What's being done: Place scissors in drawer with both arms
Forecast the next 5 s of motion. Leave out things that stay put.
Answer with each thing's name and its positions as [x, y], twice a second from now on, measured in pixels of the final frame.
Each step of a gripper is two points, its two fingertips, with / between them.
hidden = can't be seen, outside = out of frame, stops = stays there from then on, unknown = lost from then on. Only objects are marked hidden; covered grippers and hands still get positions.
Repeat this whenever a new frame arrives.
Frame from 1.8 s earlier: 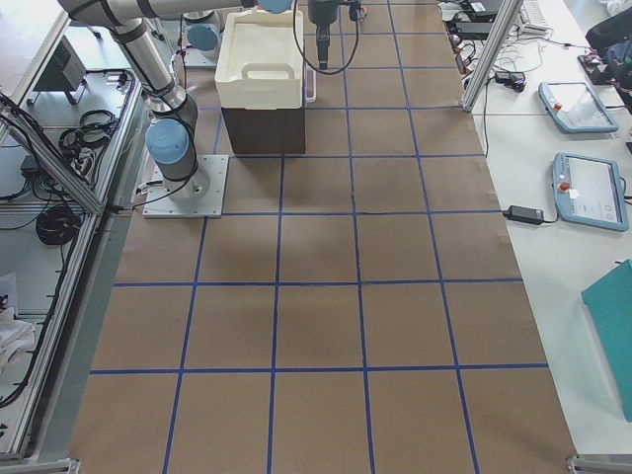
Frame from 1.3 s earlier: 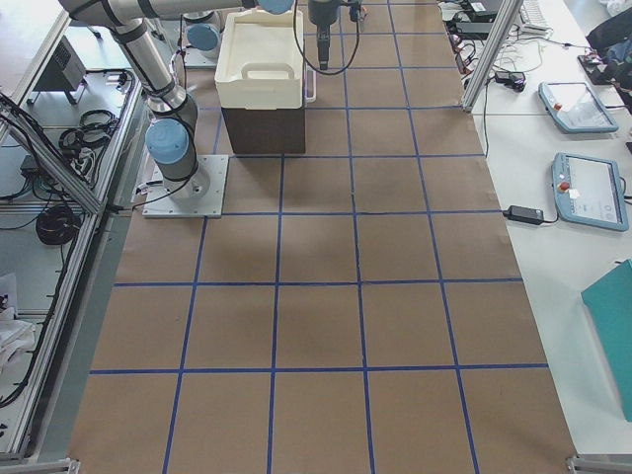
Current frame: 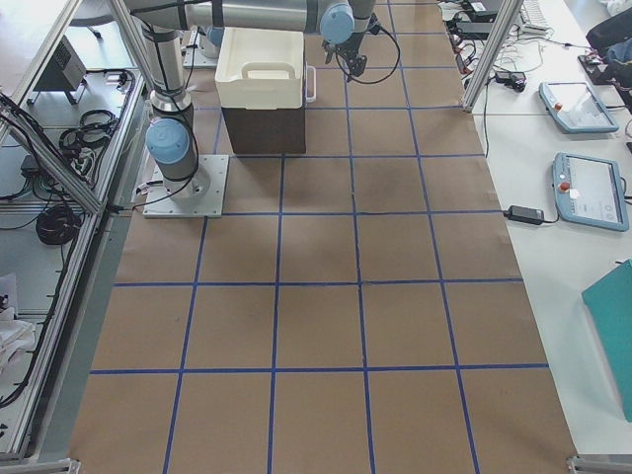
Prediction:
left gripper: [354, 77]/[349, 69] [339, 75]/[336, 68] [325, 73]/[323, 66] [317, 73]/[316, 66] [316, 76]/[315, 68] [314, 78]/[313, 70] [312, 79]/[311, 71] [310, 81]/[310, 74] [311, 82]/[311, 76] [315, 82]/[315, 77] [319, 82]/[319, 78]

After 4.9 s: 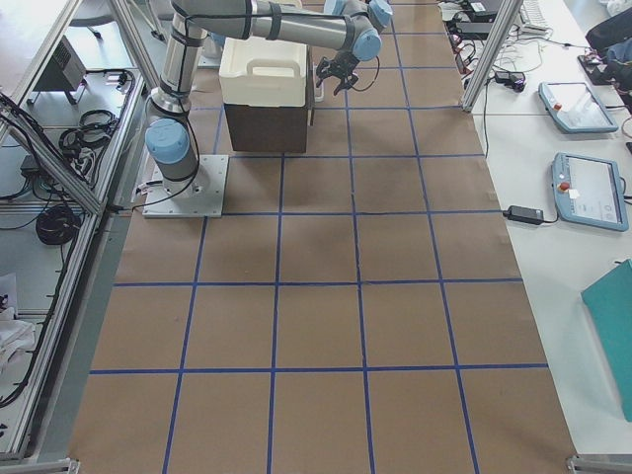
wooden drawer with white handle: [285, 88] [294, 88] [302, 88] [311, 89] [320, 90] [328, 91] [333, 92] stops
left gripper: [317, 82]/[317, 78] [325, 82]/[325, 78] [334, 82]/[334, 78] [343, 84]/[343, 80] [352, 85]/[352, 81] [360, 86]/[360, 82] [364, 87]/[364, 83] [369, 85]/[368, 79] [373, 80]/[372, 73] [365, 80]/[362, 72] [356, 79]/[350, 73]

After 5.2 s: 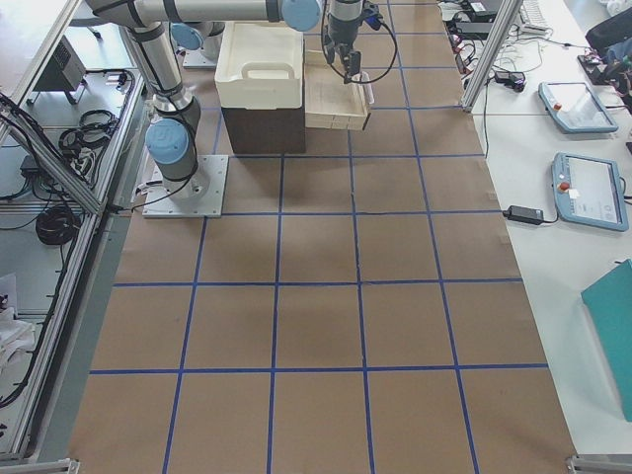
left gripper: [353, 79]/[347, 73] [341, 80]/[337, 73] [330, 81]/[328, 73] [326, 80]/[325, 73] [330, 79]/[330, 71] stops
right gripper: [331, 61]/[329, 58] [336, 65]/[334, 60] [340, 68]/[339, 62] [340, 65]/[340, 58] [336, 53]/[336, 47] outside outside outside outside outside outside

